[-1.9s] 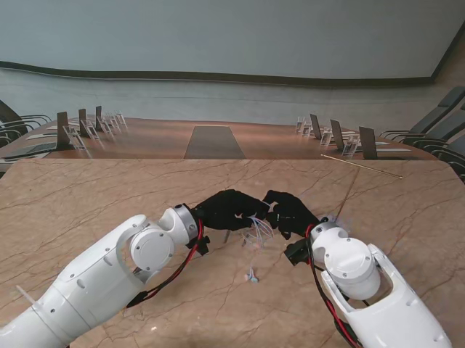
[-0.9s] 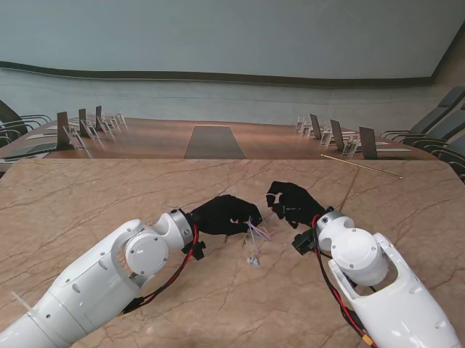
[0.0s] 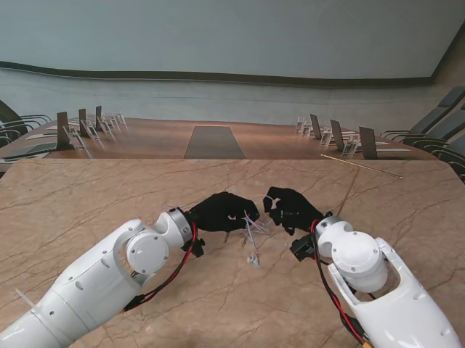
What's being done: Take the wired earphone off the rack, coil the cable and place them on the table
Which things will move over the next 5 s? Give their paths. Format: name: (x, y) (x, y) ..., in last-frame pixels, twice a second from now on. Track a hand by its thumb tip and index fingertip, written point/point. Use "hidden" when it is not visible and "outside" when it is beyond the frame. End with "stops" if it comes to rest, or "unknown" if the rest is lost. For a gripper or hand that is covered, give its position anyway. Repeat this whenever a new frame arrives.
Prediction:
white wired earphones: (256, 228) (255, 227) (255, 226) (254, 228) (252, 229) (250, 226) (248, 224) (246, 220) (251, 219) stops
left black-gloved robot hand: (248, 222)/(257, 217) (248, 219)/(257, 214) (248, 217)/(257, 213) (250, 214)/(259, 209) (251, 211)/(260, 206) (250, 209)/(260, 204) (247, 207)/(257, 203) (243, 203)/(254, 197) stops
right black-gloved robot hand: (270, 213)/(266, 210) (264, 215)/(261, 212) (264, 216)/(261, 212) (263, 219)/(258, 212) (262, 223)/(257, 211) (258, 226)/(257, 212) (259, 221)/(257, 209) (267, 223)/(264, 211) (268, 221)/(264, 212) (270, 222)/(261, 211) (273, 224)/(263, 208)

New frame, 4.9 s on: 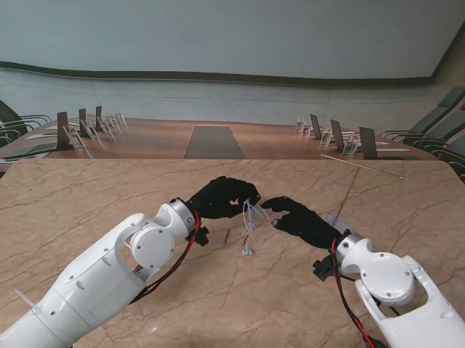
white wired earphones: (251, 220) (246, 215) (243, 207) (242, 204) (245, 202) (246, 204) (247, 208) (249, 210) (250, 211) (251, 212) (251, 207)
left black-gloved robot hand: (246, 204)/(257, 200) (243, 196)/(252, 193) (239, 189)/(248, 185) (239, 187)/(248, 183) (241, 185)/(250, 180) (242, 188)/(253, 183) (243, 192)/(254, 188) (243, 195)/(254, 190) (245, 198)/(256, 192) (247, 201)/(258, 195) (249, 203)/(259, 197)
right black-gloved robot hand: (272, 223)/(261, 206) (278, 229)/(272, 214) (271, 245)/(264, 233) (265, 252)/(259, 243) (242, 257)/(235, 247) (237, 249)/(233, 239) (240, 242)/(237, 228) (243, 239)/(241, 222) (246, 239)/(245, 220) (245, 240)/(245, 217) (238, 238)/(240, 217)

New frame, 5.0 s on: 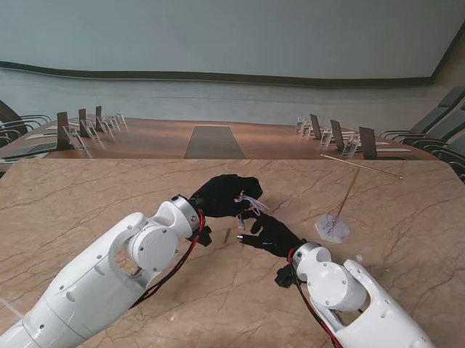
right black-gloved robot hand: (238, 238)/(240, 217) (239, 229)/(238, 220) (243, 234)/(242, 225) (246, 239)/(246, 231) (248, 243)/(247, 235) (241, 242)/(241, 232) (236, 238)/(239, 224) (234, 233)/(237, 222) (237, 234)/(237, 228) (243, 241)/(242, 235) (251, 247)/(247, 242)

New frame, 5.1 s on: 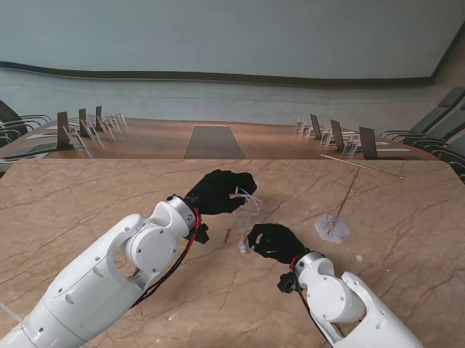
white wired earphones: (247, 215) (243, 217) (246, 228) (255, 242) (260, 252) (256, 256) (251, 256) stops
left black-gloved robot hand: (244, 199)/(253, 192) (240, 202)/(249, 194) (245, 213)/(254, 205) (256, 229)/(262, 221) (260, 240)/(263, 233) (256, 247)/(258, 237) (248, 246)/(250, 233) (242, 249)/(247, 230) (238, 248)/(240, 223) (229, 255)/(227, 229) (225, 268)/(222, 238)
right black-gloved robot hand: (252, 248)/(248, 243) (257, 248)/(259, 235) (275, 236)/(275, 222) (277, 234)/(276, 217) (282, 231)/(282, 215) (279, 234)/(280, 218) (277, 235)/(279, 221) (278, 238)/(279, 223) (279, 239)/(280, 224) (277, 249)/(277, 228) (277, 259)/(278, 236)

